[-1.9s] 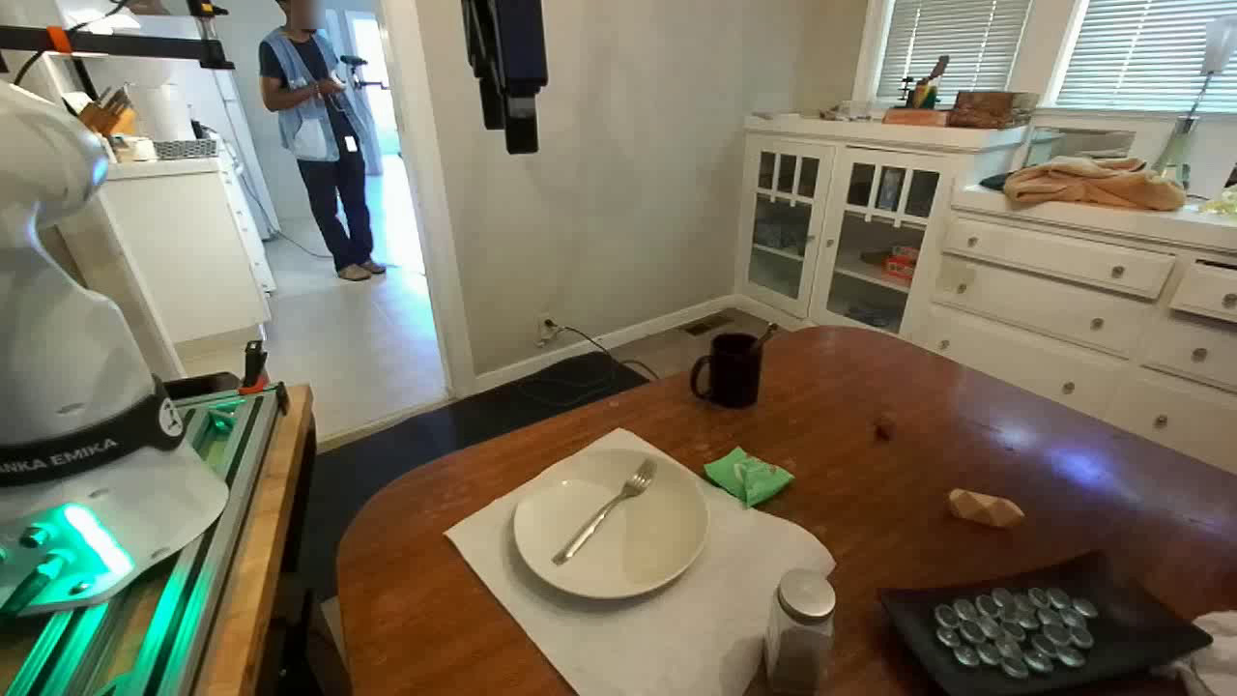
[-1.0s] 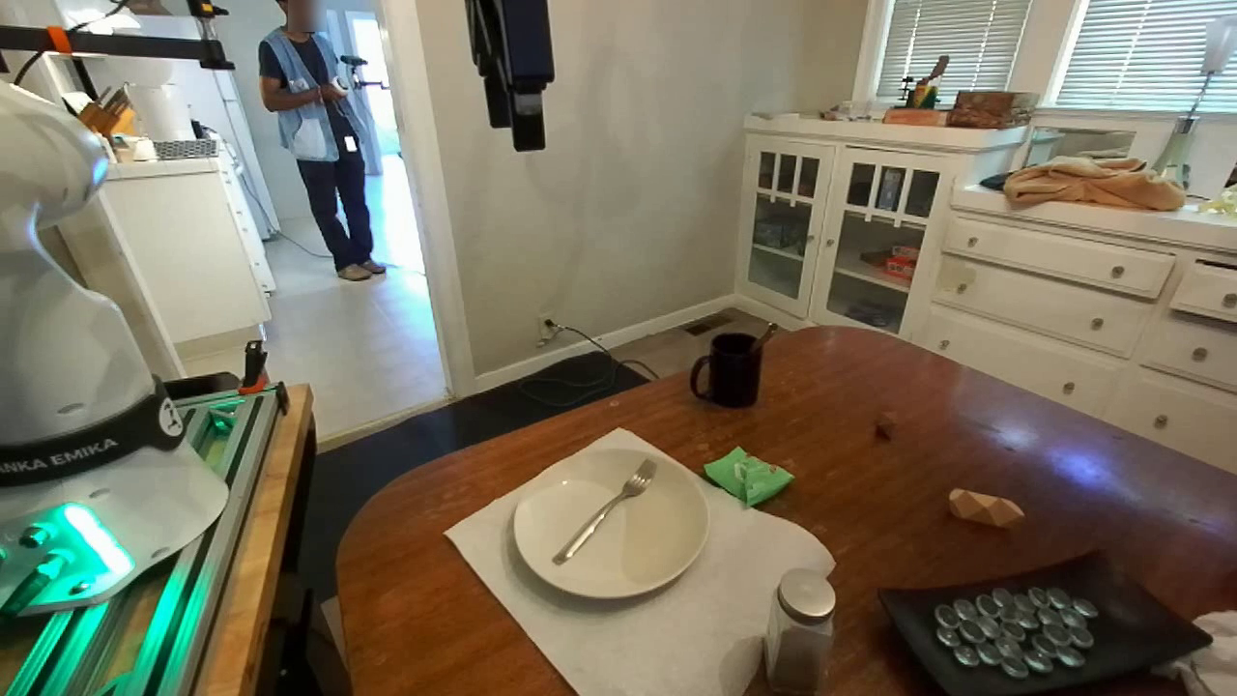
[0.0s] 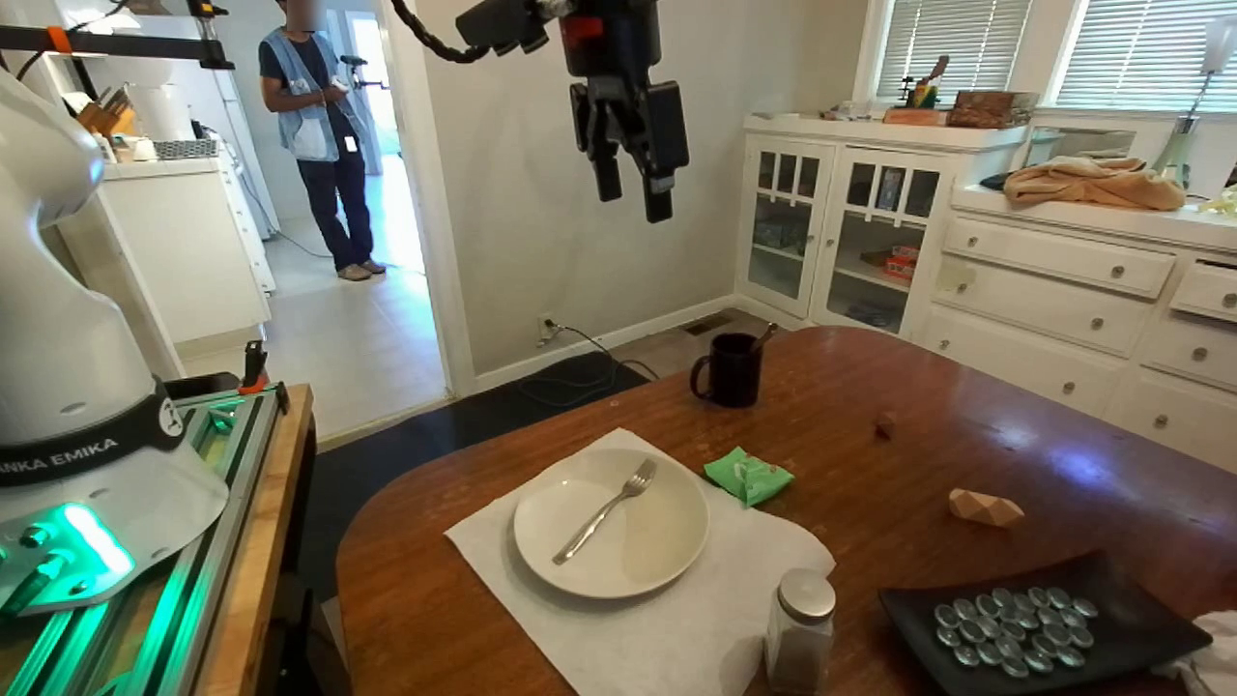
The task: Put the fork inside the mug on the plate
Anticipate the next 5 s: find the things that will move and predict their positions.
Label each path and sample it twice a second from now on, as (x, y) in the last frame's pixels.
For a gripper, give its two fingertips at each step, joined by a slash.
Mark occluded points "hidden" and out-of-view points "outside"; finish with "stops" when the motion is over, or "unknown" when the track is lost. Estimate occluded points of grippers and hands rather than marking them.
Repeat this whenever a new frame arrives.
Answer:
gripper: (660, 221)/(613, 203) (660, 227)/(613, 208) (678, 293)/(632, 268) (722, 333)/(678, 311) (736, 343)/(699, 322) (739, 339)/(705, 320) (726, 339)/(691, 319) (726, 343)/(693, 323) (704, 360)/(672, 342) (727, 367)/(690, 352) (732, 375)/(699, 362)

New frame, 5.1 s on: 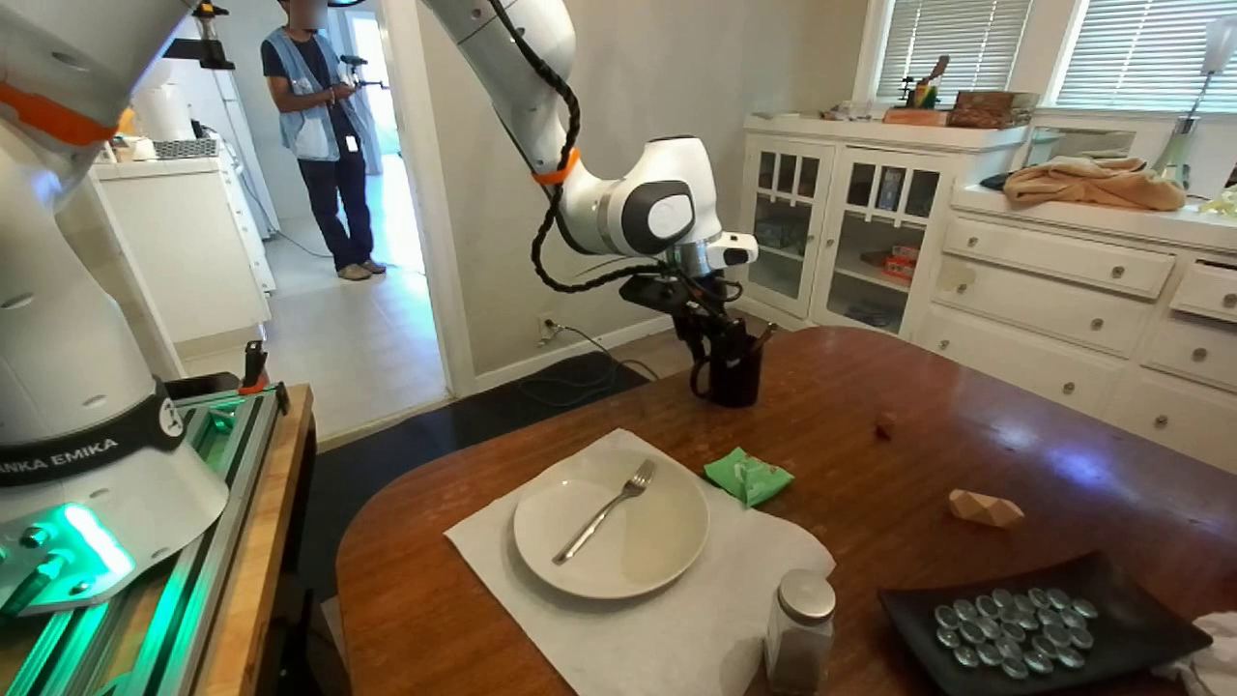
black mug: (729, 369) (733, 367) (733, 365) (736, 368) (756, 371) (747, 387) (728, 419) (701, 445) (647, 455) (667, 449) (729, 412)
metal spoon: (748, 358) (749, 355) (752, 352) (755, 352) (773, 354) (766, 370) (767, 395) (744, 421) (736, 548) (816, 599) (816, 599)
gripper: (731, 376)/(701, 364) (720, 376)/(711, 373) (721, 376)/(712, 372) (723, 378)/(718, 377) (740, 382)/(736, 381) (726, 397)/(723, 395) (705, 421)/(703, 420) (672, 434)/(671, 434) (653, 440)/(653, 440) (668, 435)/(669, 435) (728, 388)/(729, 389)

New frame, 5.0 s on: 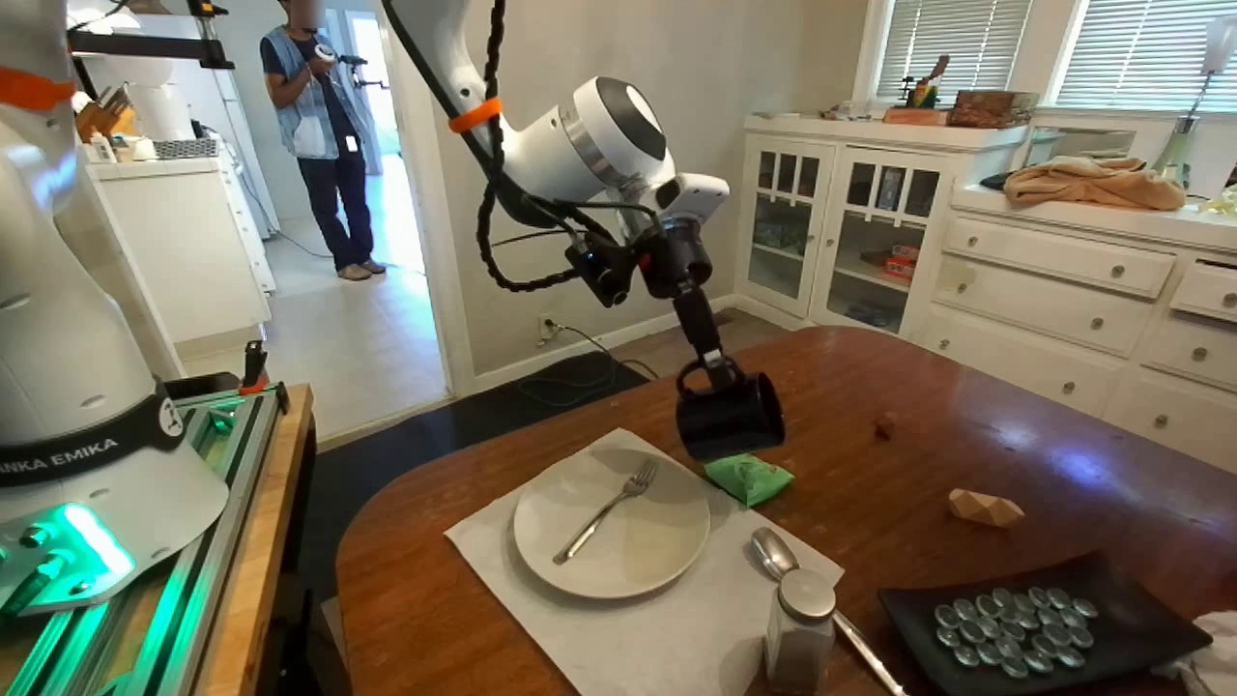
black mug: (729, 412) (762, 381) (769, 381) (773, 390) (786, 386) (803, 400) (805, 402) (794, 390) (795, 386) (832, 393) (850, 398)
dark brown wooden block: (885, 423) (885, 423) (885, 423) (885, 423) (885, 423) (885, 423) (885, 423) (885, 423) (885, 423) (916, 428) (972, 435)
gripper: (728, 388)/(729, 389) (769, 344)/(770, 347) (782, 337)/(783, 341) (785, 354)/(786, 357) (802, 348)/(803, 352) (822, 375)/(822, 377) (836, 386)/(835, 387) (829, 365)/(820, 366) (813, 356)/(806, 355) (801, 358)/(801, 358) (774, 363)/(759, 356)

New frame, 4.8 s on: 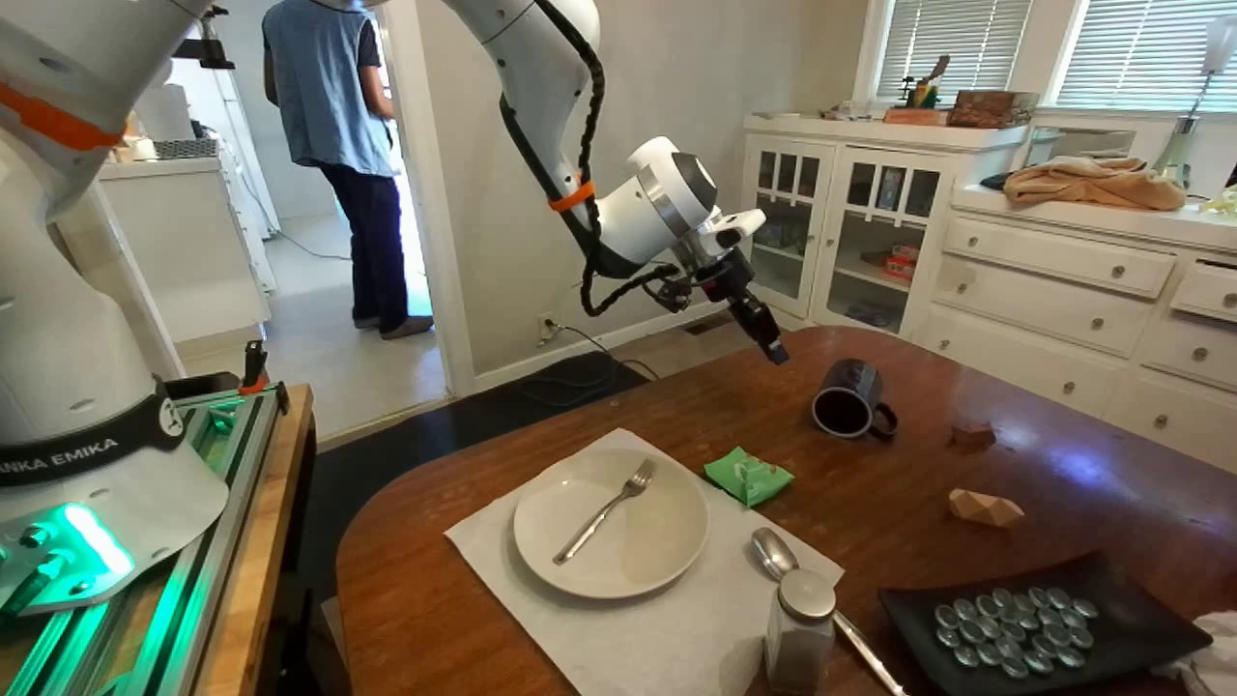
gripper: (784, 360)/(778, 357) (755, 368)/(725, 358) (752, 356)/(706, 349) (767, 345)/(718, 343) (856, 350)/(789, 361) (908, 352)/(836, 366) (892, 359)/(826, 365) (887, 371)/(822, 373) (883, 382)/(819, 383) stops

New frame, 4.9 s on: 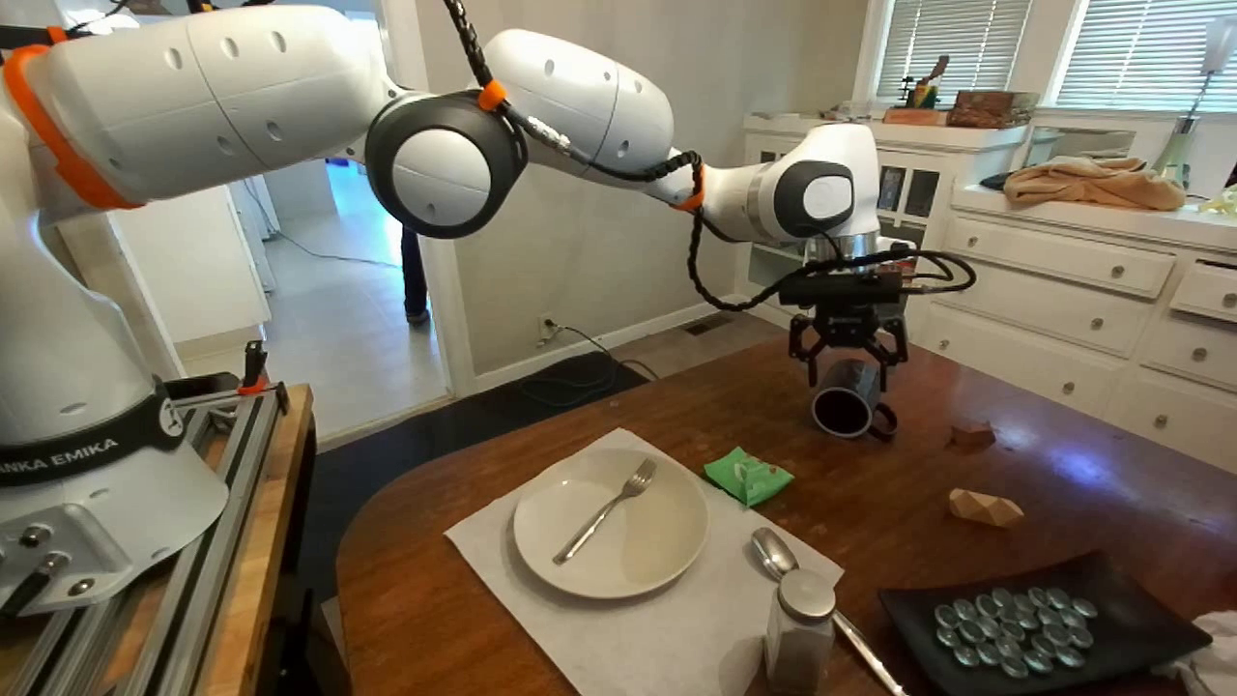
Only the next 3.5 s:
black mug: (850, 398) (847, 396) (843, 395) (854, 388) (867, 380) (879, 373) (870, 376) (861, 379)
gripper: (883, 390)/(818, 387) (888, 388)/(822, 388) (870, 393)/(812, 392) (869, 383)/(813, 381) (901, 328)/(848, 331) (915, 330)/(867, 330) (930, 310)/(880, 312) (898, 250)/(845, 249)

